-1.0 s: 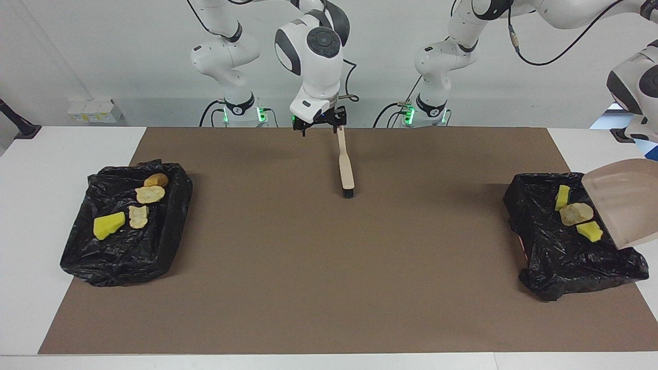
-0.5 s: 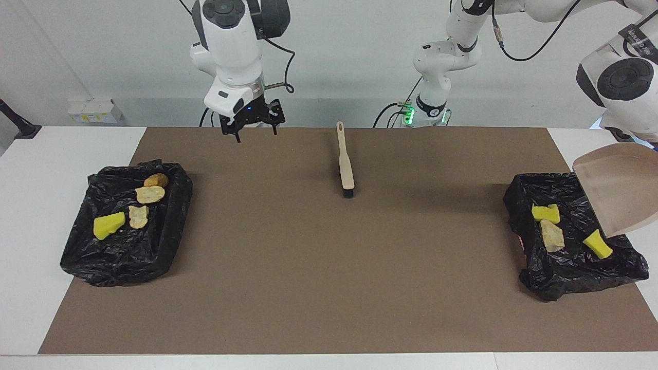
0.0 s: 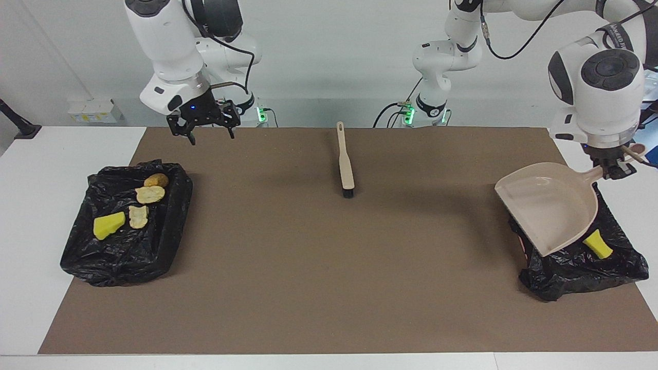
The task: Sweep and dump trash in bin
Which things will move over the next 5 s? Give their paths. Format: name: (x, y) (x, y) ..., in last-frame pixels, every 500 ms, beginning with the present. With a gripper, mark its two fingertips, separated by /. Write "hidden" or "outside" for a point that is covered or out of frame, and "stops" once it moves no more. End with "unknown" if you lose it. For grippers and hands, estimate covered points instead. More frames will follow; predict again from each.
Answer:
beige dustpan: (552, 202) (457, 232) (424, 240) (378, 251) (358, 256) (351, 256) stops
robot's left gripper: (582, 171)/(591, 179) (486, 187)/(496, 192) (412, 201)/(422, 204) (368, 205)/(378, 206) (344, 217)/(353, 217) (342, 215)/(352, 215) (351, 195)/(368, 196) (409, 160)/(438, 165) (470, 116)/(508, 123) (489, 116)/(527, 120) (503, 123)/(543, 127)
robot's right gripper: (188, 142)/(224, 137) (151, 136)/(189, 133) (150, 132)/(187, 129) (139, 130)/(176, 129) (143, 128)/(180, 128) stops

